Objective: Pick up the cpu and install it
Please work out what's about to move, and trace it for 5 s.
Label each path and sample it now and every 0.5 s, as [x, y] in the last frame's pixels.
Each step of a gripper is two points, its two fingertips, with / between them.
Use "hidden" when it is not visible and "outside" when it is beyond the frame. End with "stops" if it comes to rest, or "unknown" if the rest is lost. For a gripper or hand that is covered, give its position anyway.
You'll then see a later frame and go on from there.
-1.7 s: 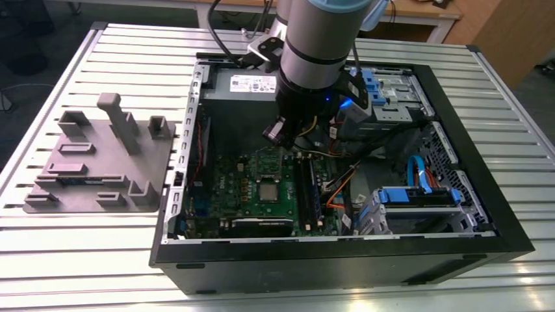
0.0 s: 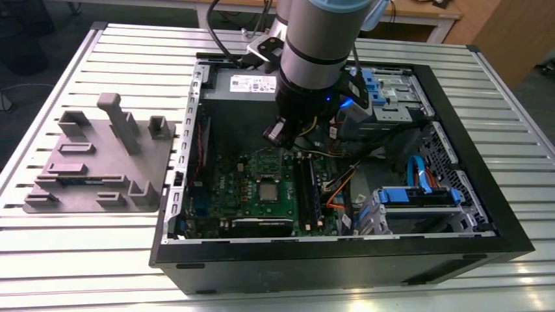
metal CPU socket load plate: [269, 164] [269, 164] [269, 165] [269, 166] [269, 168] [269, 170] [269, 172] [269, 187] [269, 192] stops
gripper: [287, 144]/[287, 145] [287, 146]/[287, 146] [287, 147]/[287, 147] [287, 149]/[287, 149] [287, 154]/[287, 154] [287, 157]/[287, 158] [287, 161]/[287, 161] [287, 164]/[287, 164] [285, 166]/[285, 166] stops

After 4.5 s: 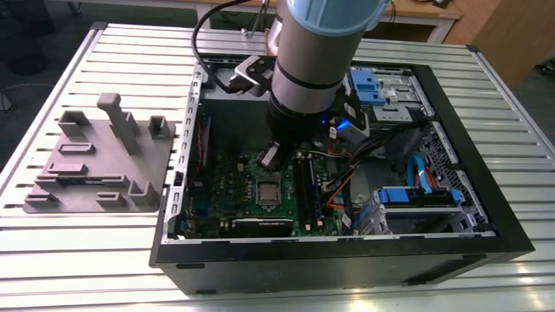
gripper: [281, 166]/[281, 166] [281, 166]/[281, 166] [281, 166]/[281, 166] [281, 166]/[281, 166] [285, 165]/[285, 165] [289, 164]/[289, 164] [292, 161]/[292, 161] [296, 158]/[296, 159] [297, 156]/[296, 156] stops

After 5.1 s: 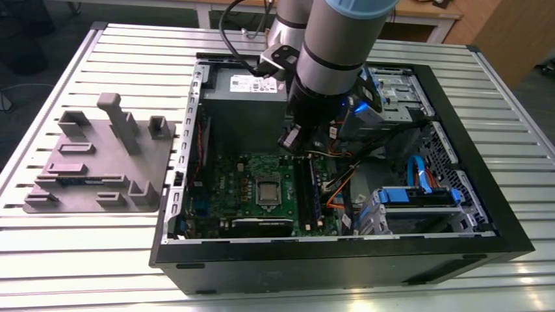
gripper: [298, 152]/[298, 152] [296, 149]/[296, 149] [294, 149]/[293, 149] [293, 150]/[293, 150] [293, 152]/[293, 152] [292, 153]/[292, 154] [291, 155]/[291, 155] [291, 156]/[291, 156] [290, 158]/[290, 158] stops

